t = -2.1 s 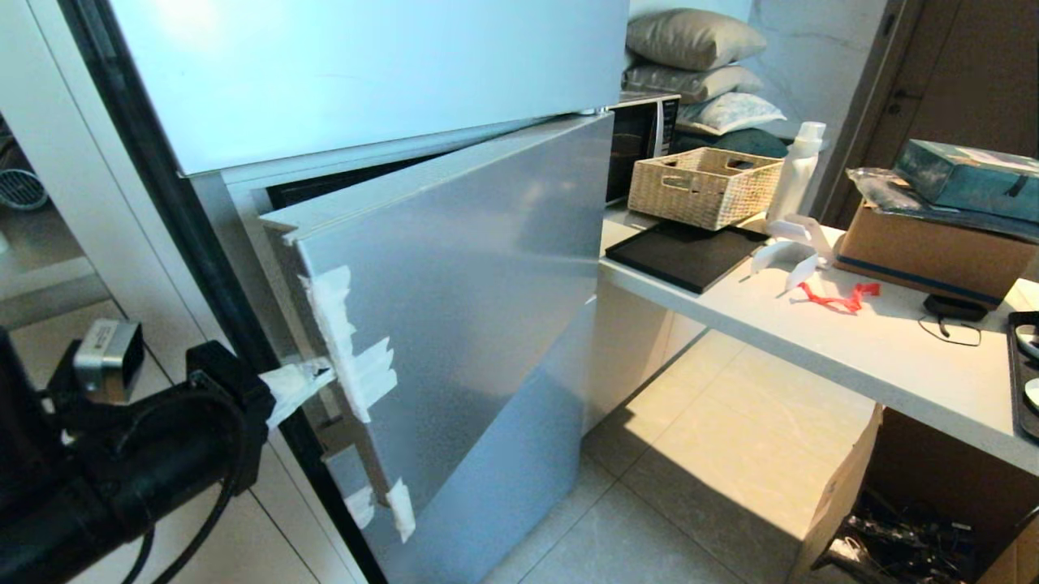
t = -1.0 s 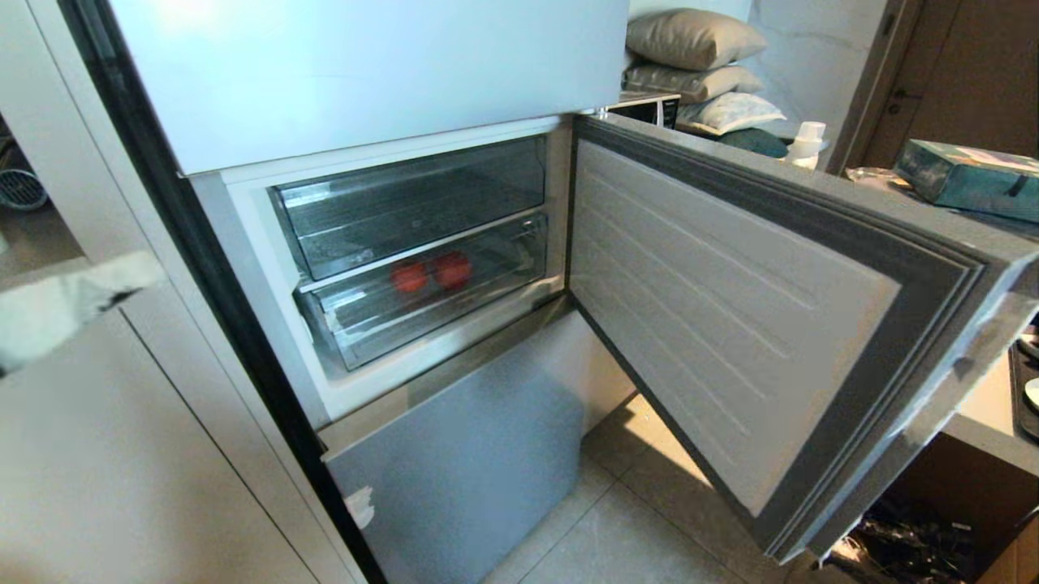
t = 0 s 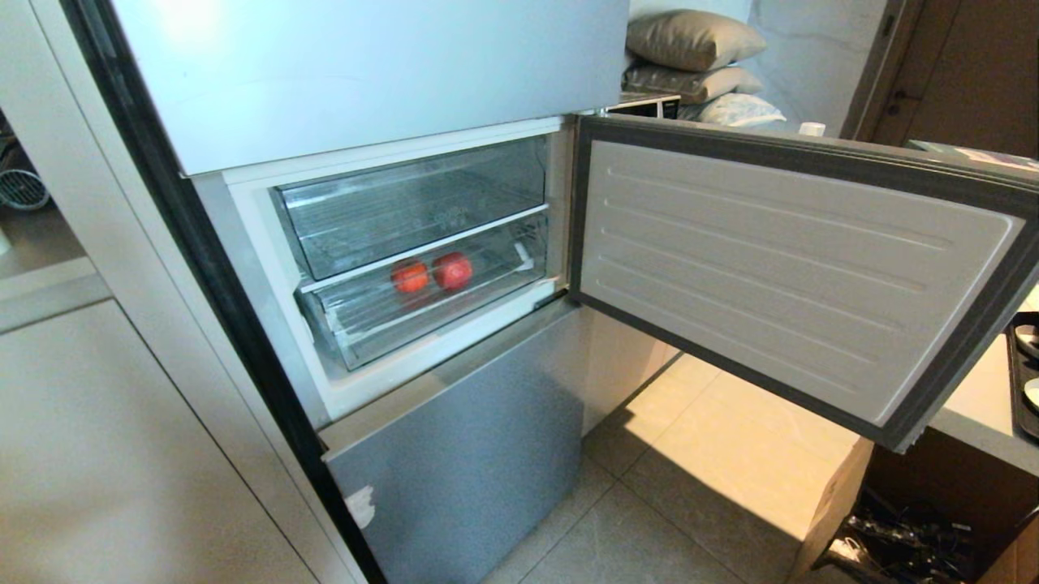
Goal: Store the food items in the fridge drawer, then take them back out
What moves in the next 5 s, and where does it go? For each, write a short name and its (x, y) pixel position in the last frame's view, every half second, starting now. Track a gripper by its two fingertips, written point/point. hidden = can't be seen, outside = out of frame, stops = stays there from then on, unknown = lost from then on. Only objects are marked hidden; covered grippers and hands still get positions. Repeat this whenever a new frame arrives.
silver fridge door: (804, 268) (804, 270) (805, 273) (805, 274) (870, 294) (948, 285) (976, 307) stops
clear plastic drawer: (430, 290) (430, 290) (430, 290) (430, 290) (526, 281) (672, 287) (746, 296) (755, 297) stops
orange fruit: (409, 276) (409, 276) (409, 276) (409, 276) (502, 266) (632, 269) (692, 276) stops
red apple: (453, 271) (453, 271) (453, 271) (453, 271) (542, 264) (676, 274) (740, 283) stops
robot's right gripper: outside outside outside outside outside outside outside outside (815, 407)/(863, 402) (686, 346)/(717, 343) (653, 332)/(682, 330)

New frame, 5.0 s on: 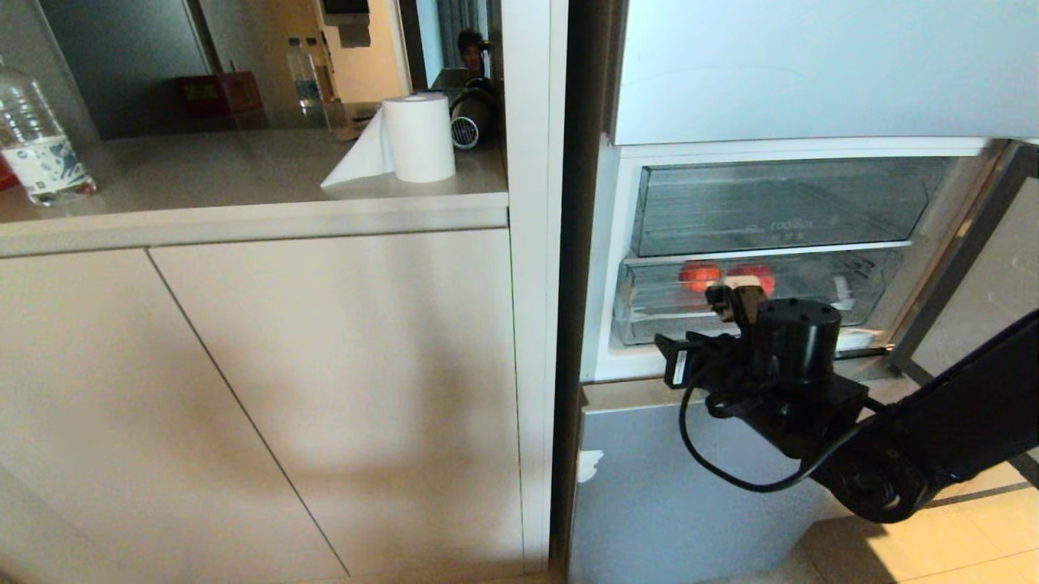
clear plastic drawer: (755, 297) (755, 297) (755, 297) (755, 297) (755, 297) (756, 298) (758, 300) (768, 309) (780, 320) stops
orange fruit: (700, 277) (700, 277) (700, 277) (700, 277) (700, 277) (700, 278) (703, 280) (714, 291) (730, 306) stops
red apple: (748, 284) (748, 284) (748, 284) (748, 284) (748, 284) (750, 284) (753, 286) (768, 299) (788, 316) (795, 323) (795, 323)
robot's right gripper: (653, 332)/(682, 330) (628, 310)/(679, 307) (627, 296)/(685, 295) (614, 288)/(674, 287) (609, 286)/(668, 286) (620, 286)/(649, 286) (627, 289)/(629, 289) (642, 310)/(644, 310) (668, 365)/(683, 364) (694, 378)/(748, 372) (739, 283)/(814, 285)

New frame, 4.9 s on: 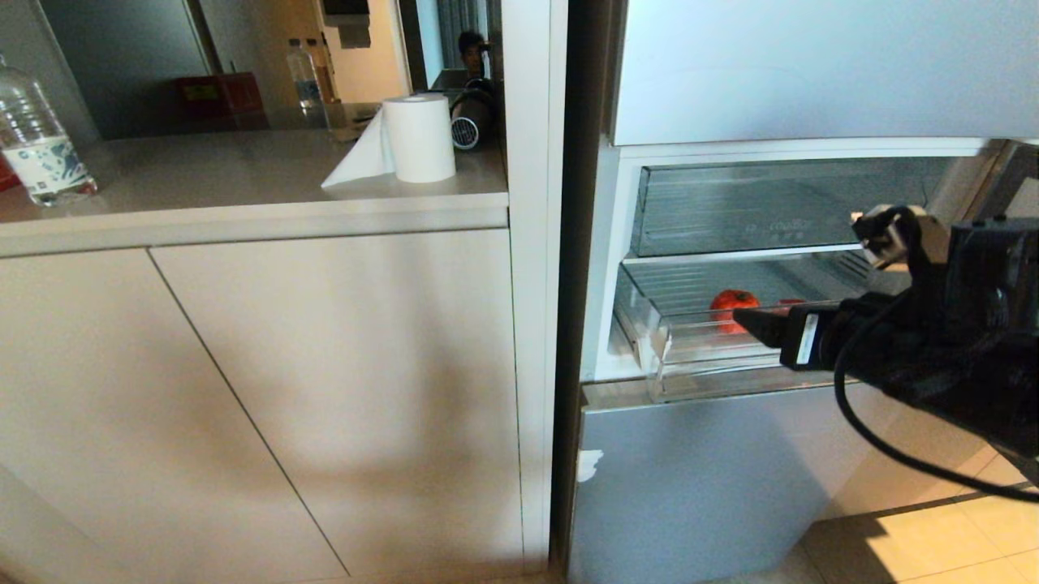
clear plastic drawer: (784, 324) (784, 324) (788, 328) (797, 338) (815, 361) (825, 373) stops
orange fruit: (735, 311) (735, 311) (739, 316) (750, 328) (774, 353) (787, 367) (787, 367) (787, 366) (789, 363) (791, 360) (825, 334)
red apple: (795, 323) (795, 323) (800, 327) (814, 339) (847, 370) (864, 386) (864, 386) (867, 386) (872, 391) (878, 395) (880, 397)
robot's right gripper: (734, 306)/(807, 306) (714, 263)/(788, 264) (694, 289)/(761, 287) (710, 322)/(779, 317) (753, 364)/(829, 358) (758, 355)/(836, 352) (743, 341)/(815, 343) (748, 348)/(820, 351) (738, 360)/(807, 364) (746, 363)/(793, 365) (774, 325)/(826, 328)

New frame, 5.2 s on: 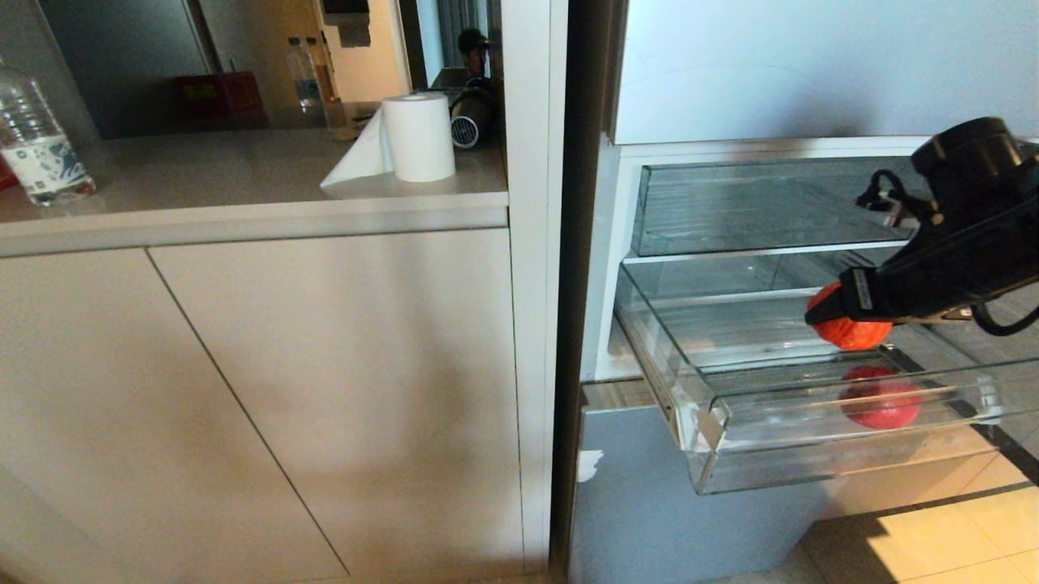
silver fridge door: (979, 310) (979, 310) (979, 310) (979, 310) (979, 310) (967, 303) (902, 297) (848, 288) (828, 281) stops
clear plastic drawer: (825, 373) (825, 373) (825, 373) (825, 373) (825, 373) (790, 364) (653, 343) (549, 338) (516, 339) stops
orange fruit: (849, 316) (956, 281) hidden hidden hidden hidden hidden hidden hidden hidden hidden
red apple: (880, 397) (880, 397) (880, 397) (880, 397) (880, 397) (842, 384) (709, 352) (611, 335) (581, 333) stops
robot's right gripper: (802, 312)/(860, 316) (994, 250)/outside outside outside outside outside outside outside outside outside outside

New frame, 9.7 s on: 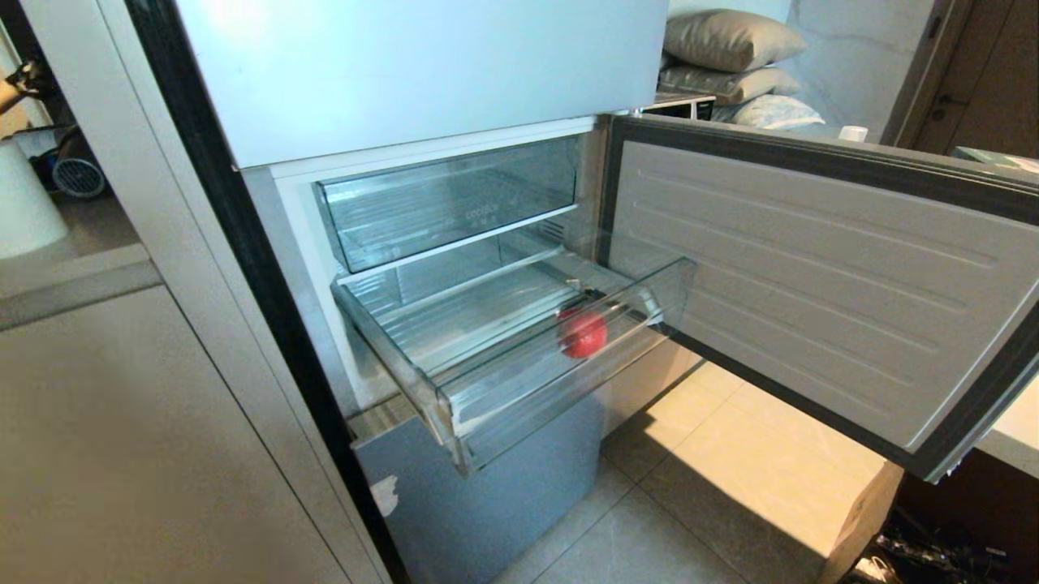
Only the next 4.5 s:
silver fridge door: (828, 281) (828, 281) (830, 284) (842, 305) (841, 311) (840, 343) (839, 373) (856, 379) (904, 379) (943, 379)
clear plastic drawer: (516, 339) (516, 339) (515, 346) (510, 391) (510, 397) (510, 419) (510, 438) (544, 444) (641, 446) (715, 450)
red apple: (581, 333) (581, 333) (582, 338) (586, 377) (585, 382) (583, 402) (581, 419) (611, 430) (699, 452) (768, 470)

